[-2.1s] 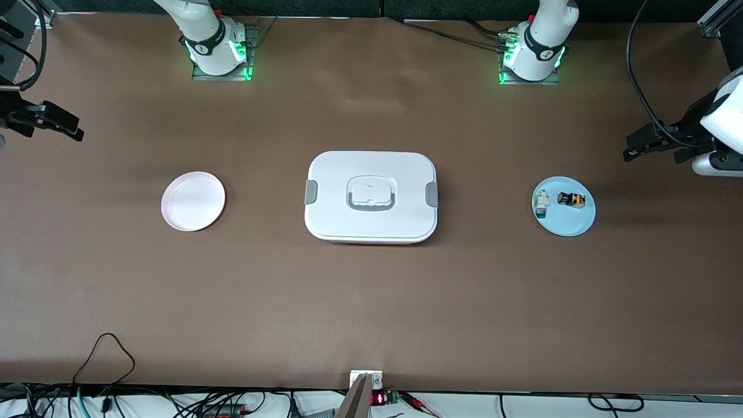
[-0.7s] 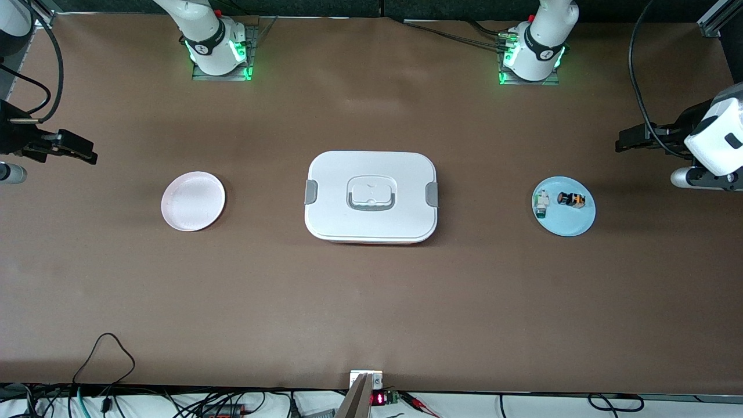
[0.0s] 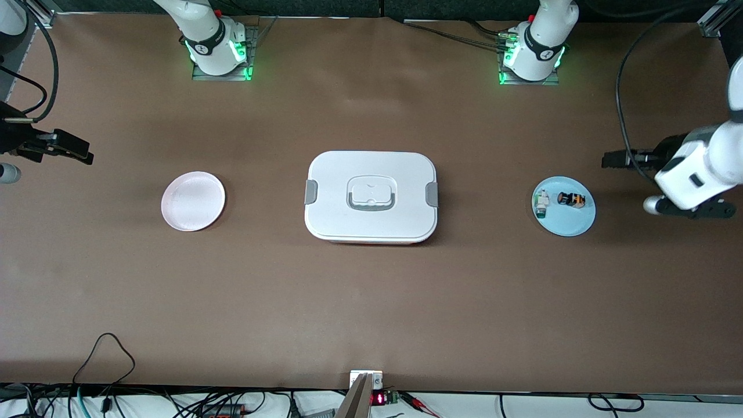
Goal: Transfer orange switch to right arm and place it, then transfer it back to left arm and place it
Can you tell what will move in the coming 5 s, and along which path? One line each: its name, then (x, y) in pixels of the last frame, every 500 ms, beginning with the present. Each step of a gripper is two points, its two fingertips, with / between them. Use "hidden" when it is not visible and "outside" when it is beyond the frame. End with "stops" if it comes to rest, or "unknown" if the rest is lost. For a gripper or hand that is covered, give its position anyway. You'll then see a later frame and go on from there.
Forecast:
orange and black switch: (571, 200) (571, 200) (571, 200) (571, 200) (571, 200) (571, 200) (571, 200) (571, 200) (571, 200) (571, 200) (560, 188)
robot's left gripper: (604, 162)/(647, 164) (600, 177)/(640, 179) (607, 183)/(644, 185) (588, 185)/(622, 187) (576, 185)/(609, 189) (565, 194)/(596, 199) (560, 197)/(590, 203) (554, 198)/(584, 204) (557, 196)/(585, 202) (559, 197)/(580, 202) (563, 197)/(585, 203)
robot's right gripper: (43, 158)/(89, 160) (42, 158)/(89, 160) (42, 158)/(89, 160) (43, 158)/(89, 160) (43, 158)/(89, 160) (44, 157)/(90, 160) (60, 162)/(106, 162) (59, 164)/(105, 165) (43, 163)/(89, 166) stops

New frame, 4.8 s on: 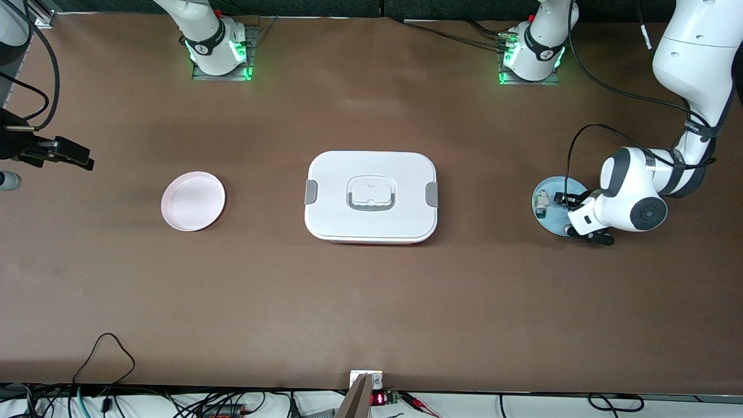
orange and black switch: (571, 200) (549, 175) (527, 151) (504, 127) (442, 88) (362, 98) (343, 122) (336, 124) stops
robot's left gripper: (559, 198)/(580, 203) (565, 194)/(589, 200) (532, 169)/(557, 170) (481, 125)/(507, 117) (425, 94)/(448, 73) (347, 115)/(361, 81) (331, 142)/(340, 105) (320, 142)/(327, 105) stops
robot's right gripper: (44, 163)/(89, 166) (44, 163)/(90, 166) (47, 162)/(93, 164) (94, 159)/(129, 157) (149, 159)/(168, 150) (211, 163)/(211, 146) (251, 166)/(238, 144) (285, 151)/(268, 132) (320, 139)/(307, 125) (331, 135)/(319, 122) (339, 130)/(330, 119)

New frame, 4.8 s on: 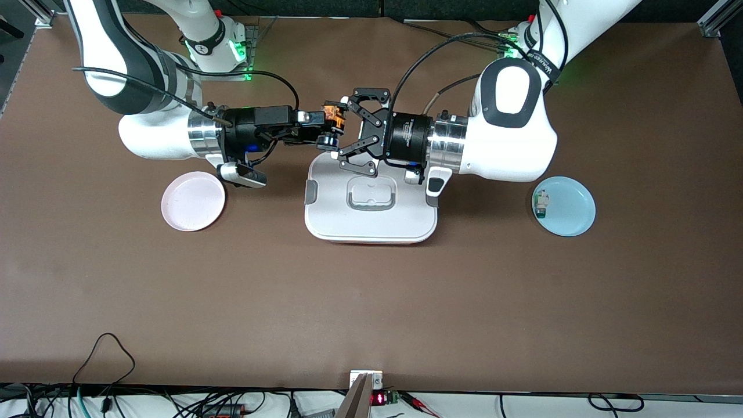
orange and black switch: (331, 125) (330, 125) (330, 125) (330, 124) (324, 128) (297, 141) (255, 156) (210, 171) (170, 186) (169, 197) (183, 195)
robot's left gripper: (318, 145)/(326, 107) (318, 145)/(325, 107) (318, 145)/(325, 107) (321, 152)/(329, 105) (322, 156)/(331, 105) (327, 160)/(336, 110) (336, 138)/(356, 99) (378, 124)/(406, 99) (440, 109)/(479, 96) (478, 118)/(522, 112) (528, 127)/(573, 125)
robot's right gripper: (337, 132)/(327, 118) (340, 127)/(335, 120) (340, 127)/(335, 120) (339, 127)/(334, 120) (336, 129)/(331, 121) (305, 149)/(301, 140) (270, 156)/(271, 148) (219, 173)/(227, 162) (160, 190)/(170, 177) (159, 205)/(165, 191) (179, 201)/(182, 188)

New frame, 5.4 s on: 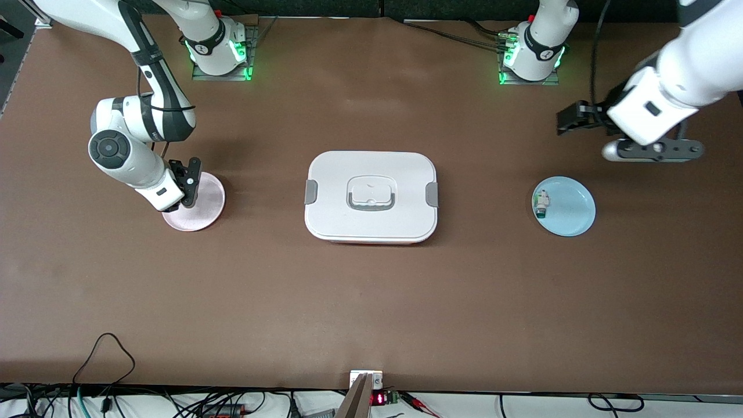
robot's left gripper: (561, 131)/(606, 132) (617, 141)/(664, 136) (611, 131)/(659, 127) (603, 131)/(650, 128) (601, 132)/(647, 130) stops
robot's right gripper: (180, 202)/(183, 189) (183, 204)/(186, 190) (186, 205)/(189, 192) (181, 212)/(187, 187) (168, 215)/(176, 185) (149, 226)/(164, 192) (106, 212)/(127, 173) (95, 193)/(135, 173) (68, 176)/(115, 167) (50, 168)/(97, 171) (22, 160)/(70, 165)

